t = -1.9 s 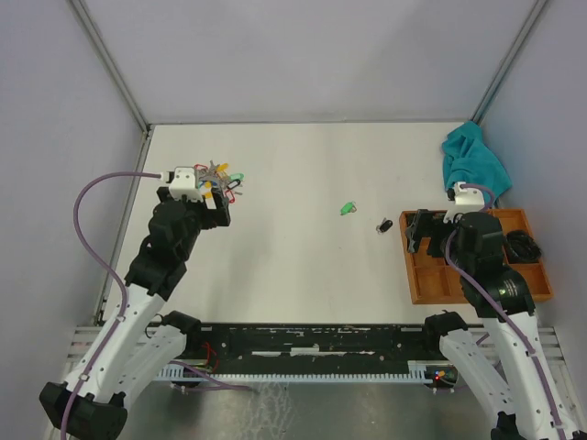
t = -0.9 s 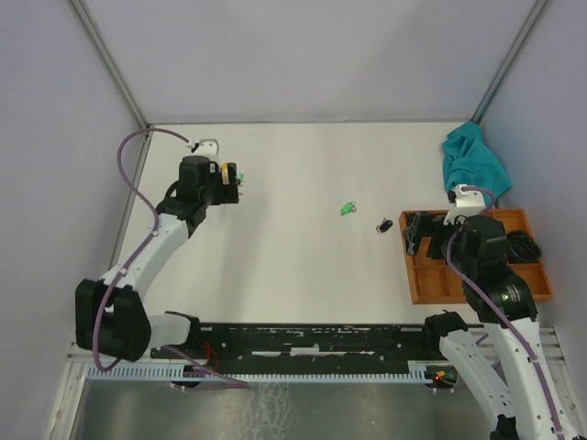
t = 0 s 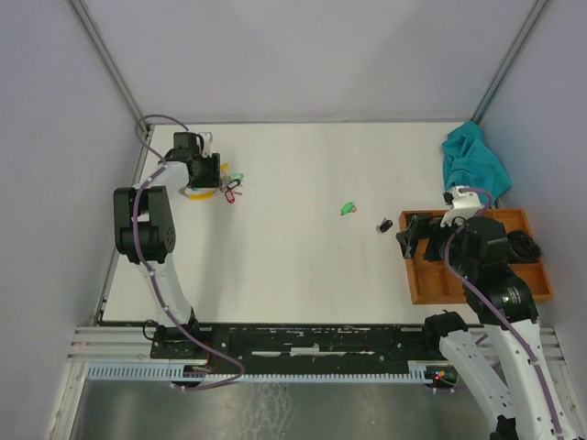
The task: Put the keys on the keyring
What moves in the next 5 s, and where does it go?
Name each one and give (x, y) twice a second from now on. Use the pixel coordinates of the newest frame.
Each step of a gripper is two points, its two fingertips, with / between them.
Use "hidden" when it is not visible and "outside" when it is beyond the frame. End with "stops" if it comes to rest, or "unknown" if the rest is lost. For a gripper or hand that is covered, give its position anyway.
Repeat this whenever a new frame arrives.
large keyring with yellow grip and tagged keys: (212, 182) (215, 186) (234, 205) (277, 238) (295, 253) (295, 253) (295, 254) (293, 257) (299, 258) (307, 258) (319, 262)
robot's left gripper: (207, 186)/(221, 185) (215, 190)/(221, 190) (252, 209)/(255, 210) (293, 246)/(297, 247) (302, 232)/(313, 234) (266, 248)/(277, 246) (268, 260)/(279, 257) (280, 263)/(288, 260) (284, 259)/(292, 256) (274, 248)/(286, 247) (280, 241)/(291, 244)
robot's right gripper: (397, 233)/(429, 229) (396, 233)/(427, 229) (395, 233)/(426, 228) (387, 236)/(416, 230) (365, 243)/(389, 237) (325, 253)/(342, 251) (307, 249)/(317, 250) (302, 247)/(306, 247) (301, 239)/(301, 239) (303, 236)/(303, 236) (313, 245)/(313, 245)

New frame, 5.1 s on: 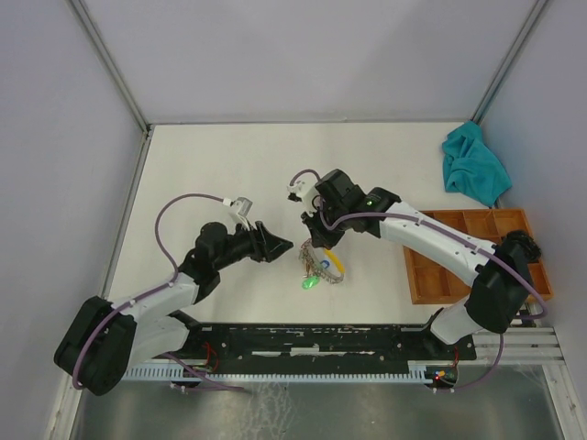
large keyring with yellow grip and tagged keys: (321, 262) (324, 258) (321, 264) (322, 268) (316, 263) (304, 245) (298, 237) (298, 236) (311, 242) (316, 260) (315, 262)
robot's left gripper: (281, 241)/(292, 243) (294, 236)/(302, 245) (303, 242)/(306, 254) (307, 253)/(308, 255) (303, 253)/(303, 253) (284, 236)/(284, 236) (277, 232)/(277, 232) (276, 231)/(277, 231) (277, 224)/(285, 233) (300, 231)/(305, 242) (310, 251)/(311, 253)
robot's right gripper: (313, 244)/(313, 244) (312, 240)/(312, 240) (309, 248)/(309, 248) (304, 251)/(304, 251) (309, 246)/(312, 237) (328, 238)/(336, 230) (315, 231)/(324, 225) (312, 231)/(312, 231) (324, 233)/(324, 233) (326, 248)/(326, 248) (322, 248)/(322, 248)

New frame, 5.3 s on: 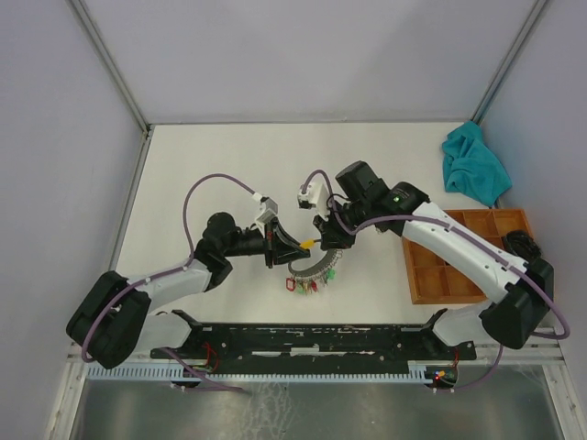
large keyring with yellow grip and tagged keys: (315, 262) (296, 244) (284, 233) (279, 224) stops
robot's left gripper: (310, 252)/(310, 252) (293, 235)/(293, 235) (280, 225)/(280, 225) (276, 214)/(276, 214) stops
robot's right gripper: (321, 246)/(322, 245) (320, 233)/(326, 222) (315, 228)/(321, 217) (305, 235)/(310, 224) (296, 228)/(299, 221) stops

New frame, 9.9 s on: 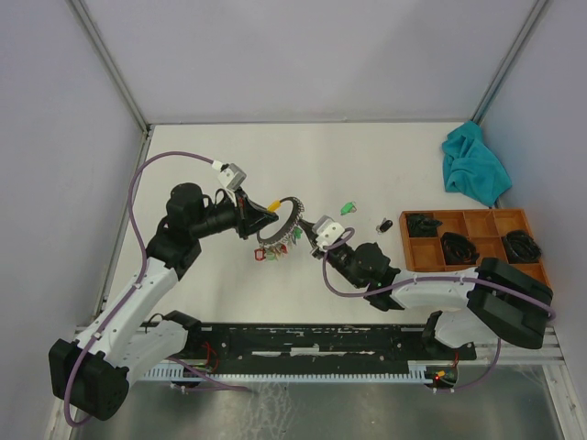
large keyring with yellow grip and tagged keys: (280, 225) (283, 228) (303, 239) (304, 253) (302, 264) (302, 268) stops
robot's left gripper: (277, 216)/(277, 216) (278, 217)/(278, 217) (275, 231)/(281, 232) (287, 241)/(293, 246) (300, 255)/(303, 262) (305, 257)/(307, 264) (304, 255)/(307, 262) (305, 251)/(307, 258) (303, 247)/(306, 254) (306, 247)/(307, 252) (306, 251)/(306, 251)
robot's right gripper: (297, 221)/(297, 221) (303, 222)/(303, 222) (315, 226)/(315, 226) (311, 239)/(311, 239) (310, 247)/(310, 247) stops

